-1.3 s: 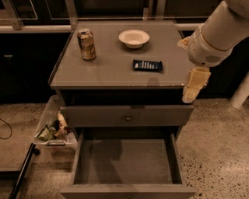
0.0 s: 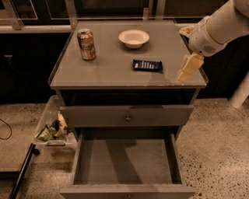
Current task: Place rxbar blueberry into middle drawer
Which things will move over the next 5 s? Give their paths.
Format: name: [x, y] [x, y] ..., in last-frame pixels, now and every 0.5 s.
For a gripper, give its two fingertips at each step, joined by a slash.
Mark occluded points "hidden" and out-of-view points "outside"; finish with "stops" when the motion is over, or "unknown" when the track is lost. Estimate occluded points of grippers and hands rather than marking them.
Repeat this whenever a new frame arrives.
white gripper with yellow fingers: [179, 81]/[179, 31] [173, 75]/[180, 30] [168, 70]/[177, 32] [163, 68]/[174, 35] [159, 68]/[171, 38] [156, 71]/[168, 42] [151, 72]/[161, 44] [146, 75]/[155, 46] [145, 77]/[152, 51] [144, 76]/[149, 56] [144, 73]/[147, 60]

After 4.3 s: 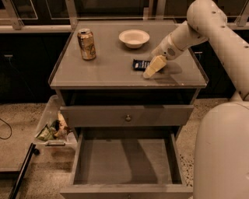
dark blue snack bar: [147, 66] [147, 66] [145, 67] [145, 67] [147, 68] [151, 71] [158, 78] [159, 99] [160, 119] [157, 126] [154, 132]
white gripper with yellow fingers: [145, 77]/[151, 54] [144, 74]/[148, 59] [144, 72]/[147, 61] [145, 73]/[147, 62] [147, 73]/[149, 62] [151, 77]/[153, 64] [157, 85]/[159, 70] [158, 106]/[160, 91] [160, 127]/[161, 112] [156, 133]/[159, 119] [153, 140]/[156, 126]

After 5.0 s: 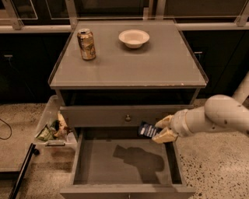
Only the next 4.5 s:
dark blue snack bar: [154, 132] [150, 144] [147, 148] [145, 150] [142, 151] [138, 152] stops
white gripper with yellow fingers: [153, 140]/[156, 126] [149, 150]/[151, 137] [146, 154]/[149, 142] [144, 157]/[147, 144] [141, 157]/[143, 145] [137, 158]/[139, 146] [136, 158]/[138, 146] [136, 156]/[138, 145] [136, 157]/[139, 142] [142, 166]/[146, 136]

